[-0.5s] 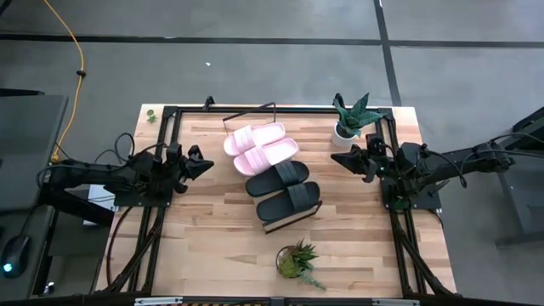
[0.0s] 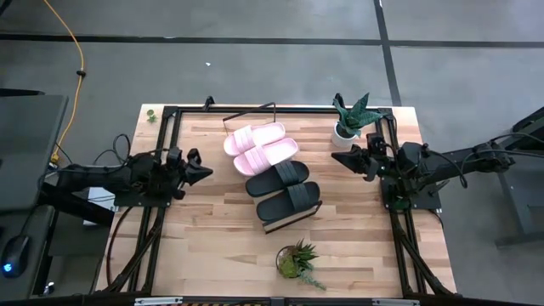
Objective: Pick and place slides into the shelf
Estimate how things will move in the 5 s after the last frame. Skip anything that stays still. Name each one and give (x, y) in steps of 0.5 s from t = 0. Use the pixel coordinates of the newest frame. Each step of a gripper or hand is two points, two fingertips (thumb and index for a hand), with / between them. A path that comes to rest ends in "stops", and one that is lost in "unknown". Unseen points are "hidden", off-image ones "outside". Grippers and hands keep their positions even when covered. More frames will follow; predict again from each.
robot's right gripper: (331, 155)/(331, 155) (333, 154)/(333, 154) (353, 152)/(353, 152) (360, 158)/(360, 158) (371, 155)/(371, 155) (367, 152)/(367, 152) (371, 154)/(371, 154) (366, 157)/(366, 157) (356, 162)/(356, 162) (349, 166)/(349, 166) (342, 167)/(342, 167)

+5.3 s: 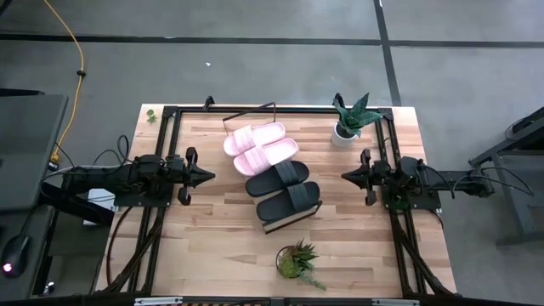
human hand: outside outside outside outside outside (1, 264)/(14, 260) (0, 261)/(11, 253) (0, 258)/(8, 246) stops

